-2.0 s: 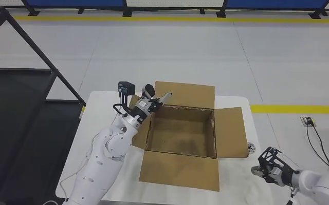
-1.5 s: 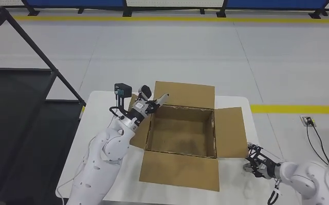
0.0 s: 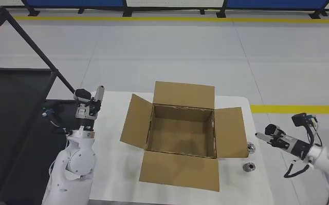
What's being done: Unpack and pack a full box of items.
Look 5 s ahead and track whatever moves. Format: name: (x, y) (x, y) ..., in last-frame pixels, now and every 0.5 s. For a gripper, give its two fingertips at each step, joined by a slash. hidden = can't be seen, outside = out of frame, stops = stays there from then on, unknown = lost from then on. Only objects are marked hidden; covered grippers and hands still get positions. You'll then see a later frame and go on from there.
cardboard box: (181, 134) (181, 134) (179, 134) (179, 134) (177, 136) (175, 138) (174, 139) stops
left gripper: (102, 86)/(82, 91) (100, 89)/(82, 93) (150, 99)/(131, 93) (157, 101)/(137, 95) (159, 101)/(139, 95) (157, 99)/(137, 93) (156, 96)/(136, 90) (151, 94)/(132, 89) (138, 91)/(117, 88) (120, 95)/(101, 93) (111, 99)/(93, 98)
right gripper: (256, 134)/(268, 128) (239, 132)/(244, 128) (235, 128)/(240, 125) (234, 124)/(239, 120) (232, 129)/(237, 126) (234, 130)/(241, 126) (237, 130)/(244, 127) (240, 133)/(250, 128) (248, 143)/(263, 134) (250, 167)/(266, 153) (246, 177)/(258, 163)

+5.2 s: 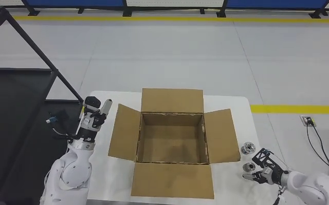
small metal cylinder: (249, 167) (253, 151) (258, 135) (229, 138) (199, 140) (170, 138) hidden hidden hidden hidden hidden
left gripper: (111, 99)/(92, 98) (107, 100)/(90, 99) (104, 101)/(87, 100) (107, 102)/(91, 101) (111, 104)/(95, 102) (109, 106)/(95, 105) stops
right gripper: (243, 175)/(254, 161) (248, 157)/(259, 146) (253, 138)/(263, 130) (224, 141)/(233, 133) (195, 143)/(202, 135) (166, 141)/(172, 133) (159, 142)/(165, 133) (158, 143)/(165, 135) (153, 145)/(163, 131) (150, 144)/(161, 126) (181, 146)/(192, 132)

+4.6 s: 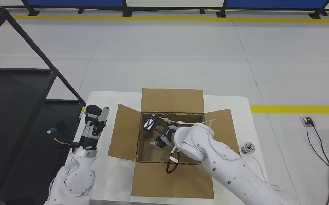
large metal cylinder: (248, 148) (248, 148) (248, 148) (250, 143) (253, 135) (256, 126) (218, 125) (182, 133) (176, 139) (177, 140) (178, 142)
right gripper: (150, 143)/(161, 125) (189, 147)/(200, 133) (228, 151)/(239, 141) (245, 147)/(255, 139) (247, 137)/(257, 131) (249, 128)/(258, 122) (211, 130)/(220, 120) (176, 140)/(183, 128) (169, 143)/(176, 131) (168, 143)/(177, 128) (167, 142)/(179, 126)

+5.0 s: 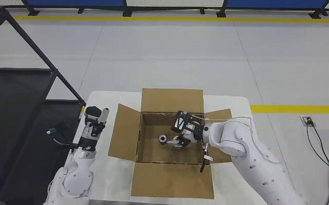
left gripper: (107, 108)/(93, 108) (108, 131)/(101, 126) (129, 136)/(121, 125) (155, 135)/(142, 125) (170, 135)/(153, 126) stops
right gripper: (167, 142)/(179, 126) (169, 144)/(182, 118) (182, 121)/(203, 100) (199, 115)/(217, 99) (217, 106)/(234, 97) (227, 110)/(241, 105) (226, 127)/(237, 123) (214, 130)/(219, 124) (200, 133)/(203, 125) (186, 136)/(192, 128) (178, 142)/(188, 131)

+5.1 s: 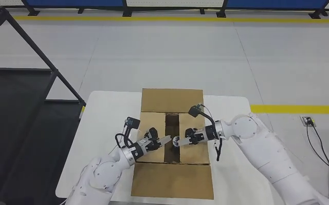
left gripper: (171, 137)/(154, 129) (169, 133)/(153, 125) (138, 130)/(129, 117) (135, 145)/(126, 133) (131, 161)/(123, 148) (131, 175)/(124, 160) (135, 185)/(128, 168) (140, 196)/(133, 176) (140, 191)/(135, 170) (146, 178)/(139, 158) (157, 172)/(146, 152)
right gripper: (176, 143)/(187, 132) (179, 135)/(185, 125) (191, 106)/(195, 103) (193, 102)/(199, 103) (195, 97)/(203, 102) (196, 94)/(205, 100) (198, 93)/(205, 96) (199, 91)/(205, 91) (199, 92)/(203, 94) (198, 94)/(201, 102) (198, 98)/(201, 107)

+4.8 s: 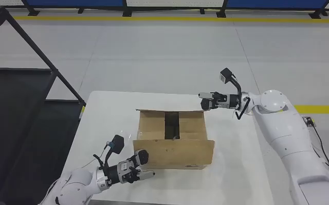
left gripper: (155, 173)/(144, 153) (159, 169)/(148, 150) (164, 165)/(152, 148) (168, 161)/(155, 145) (160, 153)/(148, 137) (119, 139)/(110, 128) (109, 148)/(93, 139) (119, 148)/(95, 137) (122, 147)/(98, 135) (115, 146)/(100, 138) (119, 143)/(109, 143)
right gripper: (198, 95)/(202, 104) (196, 101)/(200, 112) (194, 107)/(199, 120) (192, 113)/(198, 128) (193, 120)/(198, 134) (193, 123)/(198, 135) stops

